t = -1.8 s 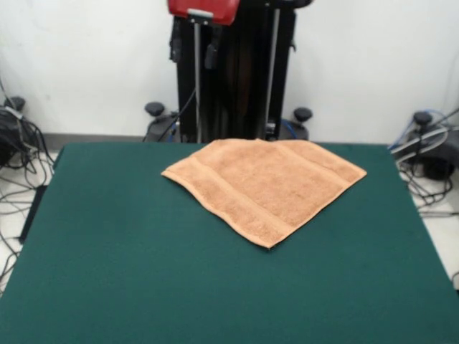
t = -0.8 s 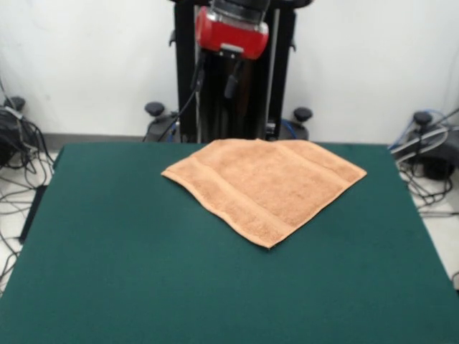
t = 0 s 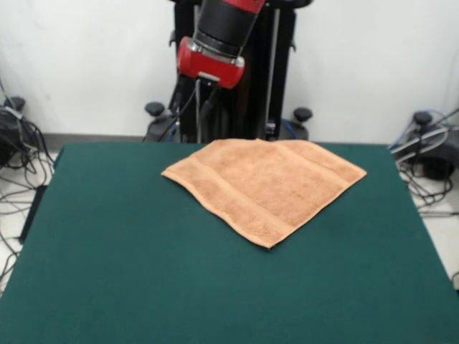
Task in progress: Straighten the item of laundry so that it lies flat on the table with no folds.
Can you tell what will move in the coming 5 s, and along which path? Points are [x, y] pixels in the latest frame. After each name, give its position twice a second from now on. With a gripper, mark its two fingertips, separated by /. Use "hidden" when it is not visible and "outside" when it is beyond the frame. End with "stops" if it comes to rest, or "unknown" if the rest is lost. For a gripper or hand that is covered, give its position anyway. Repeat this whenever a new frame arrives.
gripper: [201, 117]/[179, 112] [197, 106]/[176, 97] [208, 110]/[189, 99] [219, 129]/[197, 120] [261, 152]/[239, 149] [300, 153]/[279, 154] [291, 157]/[270, 157] [260, 184]/[240, 183] [252, 198]/[233, 197] stops

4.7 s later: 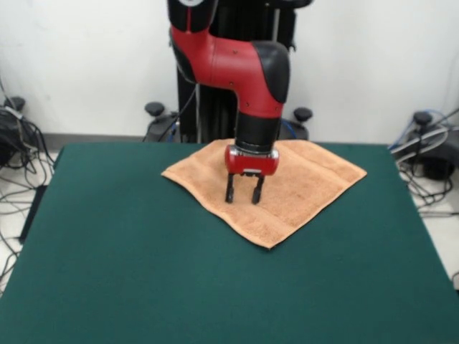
gripper: [253, 201]/[234, 200] [253, 201]/[234, 200] [250, 200]/[231, 200] [246, 203]/[226, 204] [257, 249]/[235, 249] [269, 232]/[246, 232] [246, 200]/[224, 199] [260, 208]/[240, 207] [273, 210]/[255, 209] [272, 212]/[255, 212] [272, 212]/[256, 215]

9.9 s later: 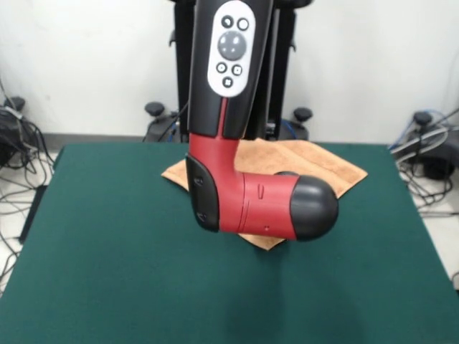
gripper: [270, 216]/[250, 218] [262, 222]/[243, 225] stops

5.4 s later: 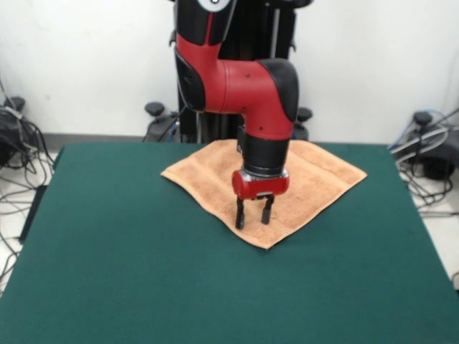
gripper: [262, 223]/[244, 226] [262, 223]/[244, 226] [262, 223]/[244, 227] [262, 223]/[244, 227] [259, 224]/[258, 225] stops

